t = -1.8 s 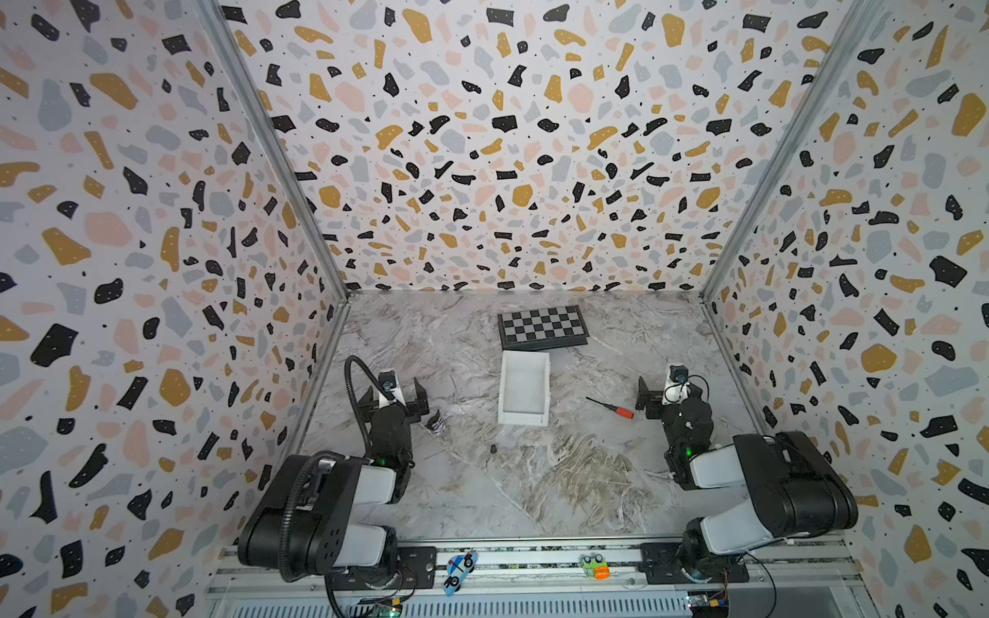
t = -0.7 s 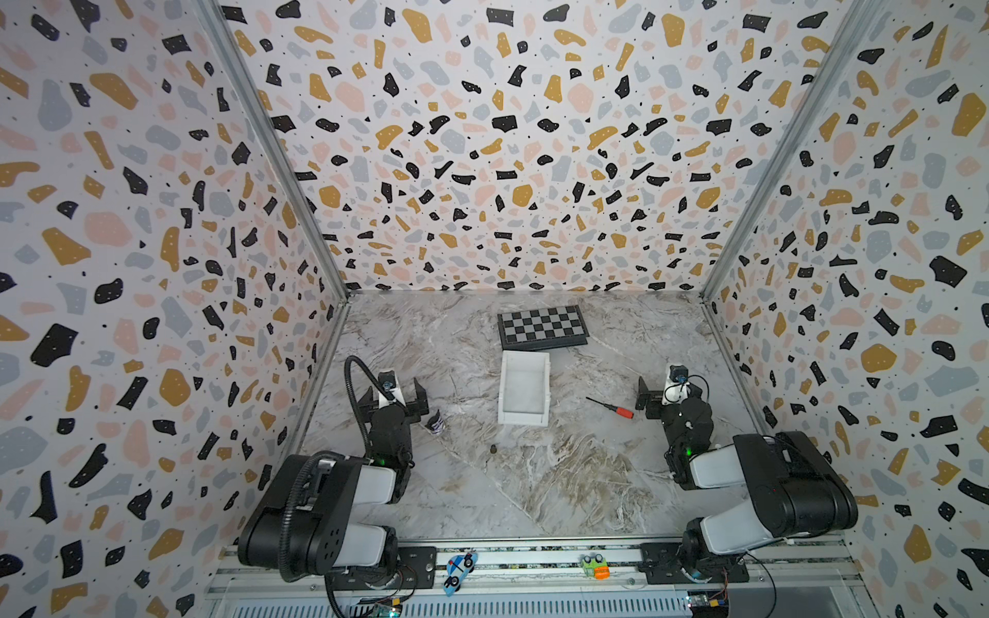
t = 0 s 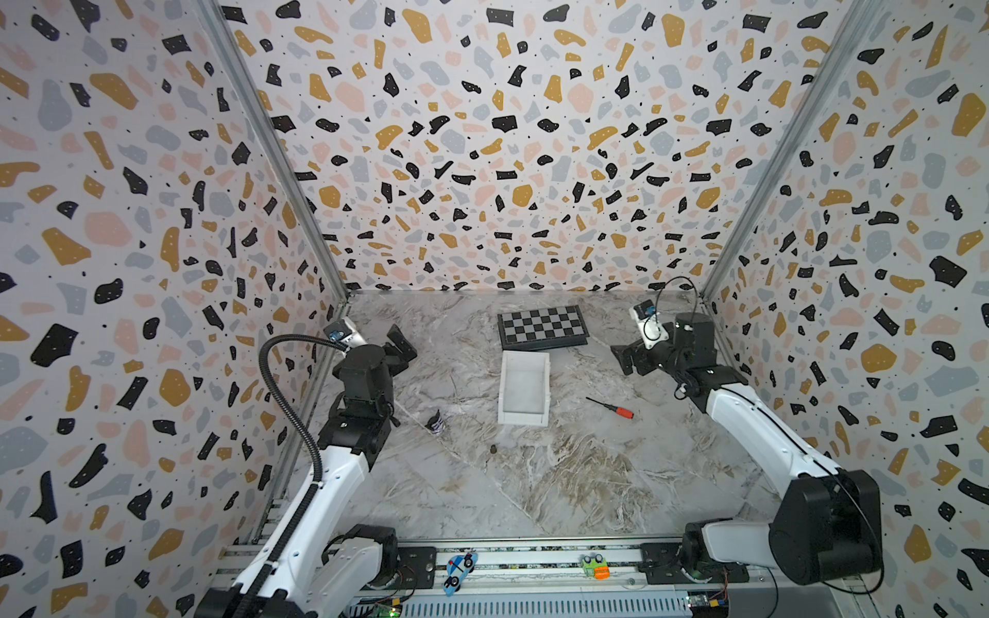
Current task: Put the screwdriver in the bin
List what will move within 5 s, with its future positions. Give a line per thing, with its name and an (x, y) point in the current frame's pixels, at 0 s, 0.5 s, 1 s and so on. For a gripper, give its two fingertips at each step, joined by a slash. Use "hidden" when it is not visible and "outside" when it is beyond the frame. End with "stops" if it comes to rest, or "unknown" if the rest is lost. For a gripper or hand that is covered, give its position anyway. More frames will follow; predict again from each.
left gripper: (360, 341)/(394, 324) (380, 355)/(409, 337) (387, 358)/(415, 341) stops
right gripper: (610, 349)/(643, 338) (610, 397)/(633, 382) (610, 413)/(628, 398) (613, 418)/(627, 401) (615, 417)/(626, 404) (615, 417)/(623, 408) stops

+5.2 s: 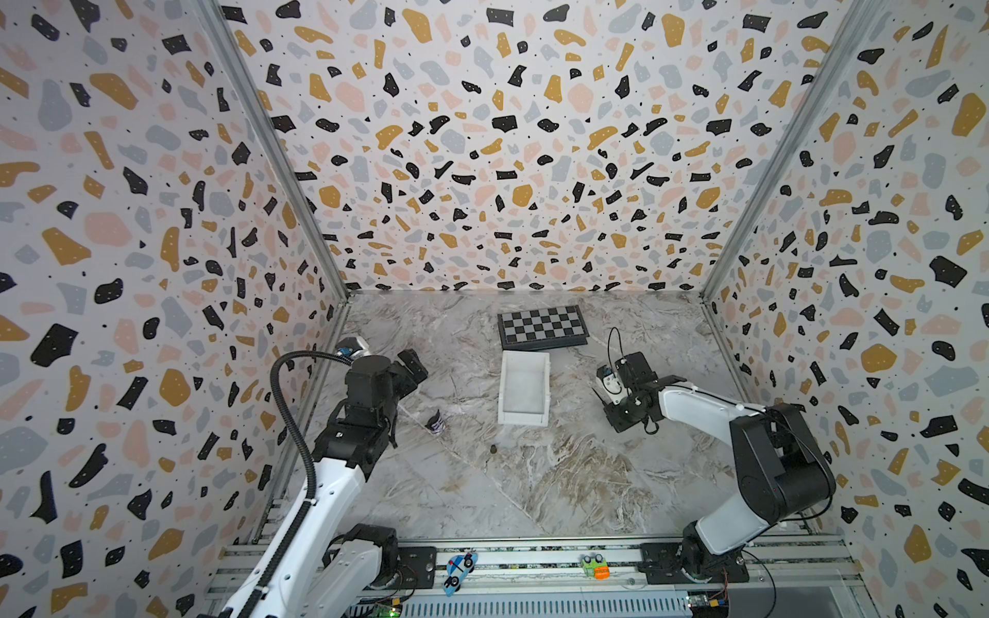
orange-handled screwdriver: (609, 406) (602, 402) (572, 387) (527, 398) stops
left gripper: (383, 365)/(410, 349) (396, 370)/(422, 358) (404, 375)/(432, 366) (405, 374)/(434, 366) (405, 374)/(434, 366) (406, 372)/(436, 365) (406, 371)/(437, 361) (406, 367)/(436, 360) (400, 354)/(433, 347) (382, 353)/(422, 346) (367, 379)/(412, 367)
right gripper: (609, 416)/(617, 409) (602, 413)/(610, 407) (574, 392)/(582, 386) (531, 393)/(540, 388) (529, 400)/(536, 394) (530, 402)/(538, 396) (535, 401)/(546, 390) (548, 389)/(563, 374) (604, 352)/(628, 341) (645, 356)/(679, 354) (647, 381)/(685, 383)

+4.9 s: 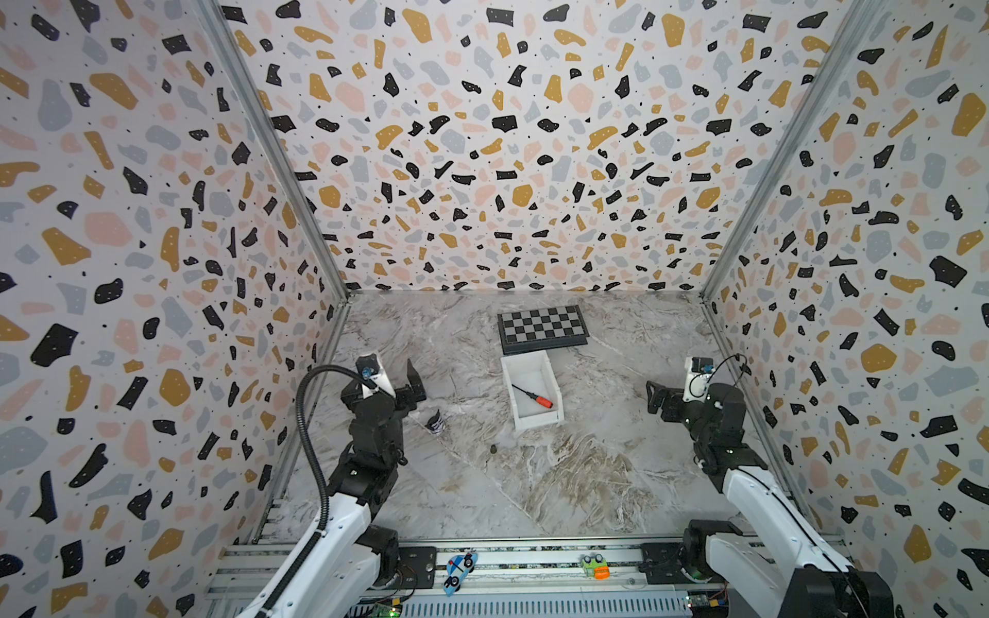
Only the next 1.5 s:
left gripper: (365, 372)/(410, 360) (374, 396)/(419, 388) (366, 391)/(411, 382) (368, 388)/(413, 380)

